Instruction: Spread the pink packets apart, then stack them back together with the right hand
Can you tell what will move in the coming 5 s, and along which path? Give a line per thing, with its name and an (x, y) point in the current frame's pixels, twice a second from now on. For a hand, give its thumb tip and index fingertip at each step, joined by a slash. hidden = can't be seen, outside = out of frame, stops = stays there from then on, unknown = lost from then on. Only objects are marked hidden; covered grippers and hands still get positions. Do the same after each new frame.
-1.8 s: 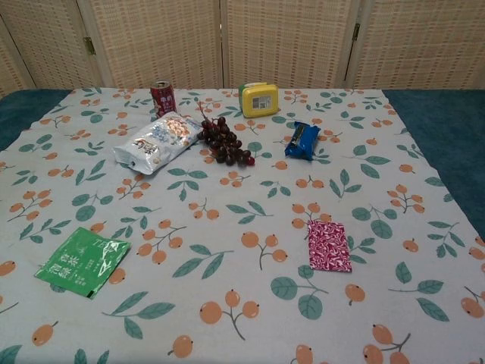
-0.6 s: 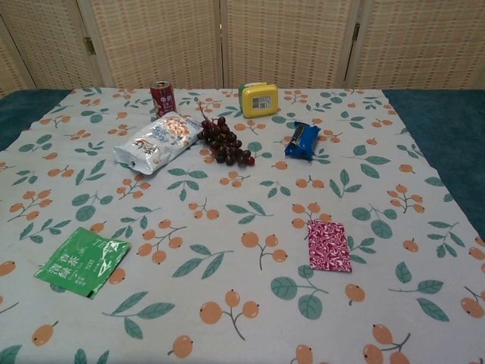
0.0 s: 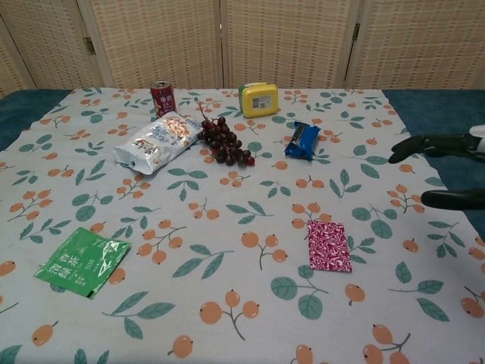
pink patterned packet: (329, 246) (329, 246) (329, 246) (333, 245) (348, 246) (398, 251) (405, 252) stops
pink patterned packet: hidden hidden hidden hidden (338, 246) (361, 248) (361, 248) (361, 248) (361, 248) (356, 237) (349, 221)
right robot hand: (423, 198)/(390, 161) (349, 244)/(346, 224) (330, 270)/(330, 241) (327, 273)/(326, 243) (337, 276)/(335, 245) (391, 279)/(385, 247) (396, 290)/(384, 251) (395, 301)/(368, 249) (386, 279)/(347, 218) (374, 262)/(339, 206) (361, 243)/(331, 191)

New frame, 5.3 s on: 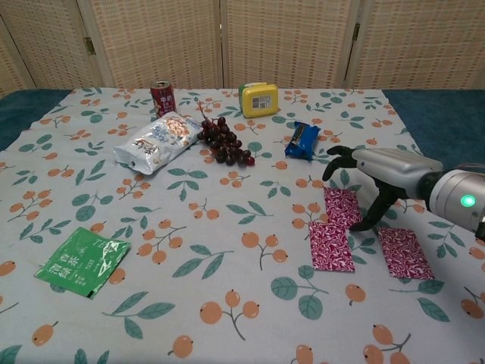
pink patterned packet: (343, 208) (341, 197) stops
pink patterned packet: (331, 246) (331, 246) (331, 246) (331, 246) (331, 246) (331, 246) (331, 246) (331, 247) (336, 245) (364, 232) (407, 247)
right robot hand: (352, 228)/(325, 180) (343, 218)/(321, 171) (363, 214)/(338, 164) (381, 233)/(348, 174) (365, 262)/(330, 202) (348, 273)/(318, 216) (342, 277)/(314, 221) (341, 276)/(315, 221) (348, 272)/(323, 218) (380, 257)/(353, 207) (425, 271)/(396, 222)

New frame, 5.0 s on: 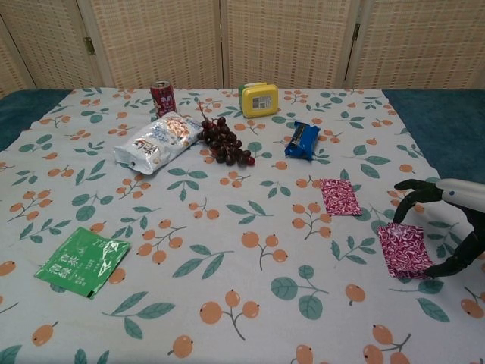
pink patterned packet: (339, 197) (339, 197) (339, 197) (339, 197) (339, 197) (339, 197) (339, 197) (339, 198) (349, 193) (395, 205) (411, 235)
right robot hand: (426, 271)/(396, 222) (420, 271)/(389, 219) (419, 275)/(388, 219) (413, 269)/(380, 211) (384, 225)/(361, 175) (359, 217)/(340, 173) (349, 217)/(332, 175) (346, 218)/(331, 178) (357, 212)/(342, 174) (409, 229)/(387, 184) (427, 261)/(401, 210)

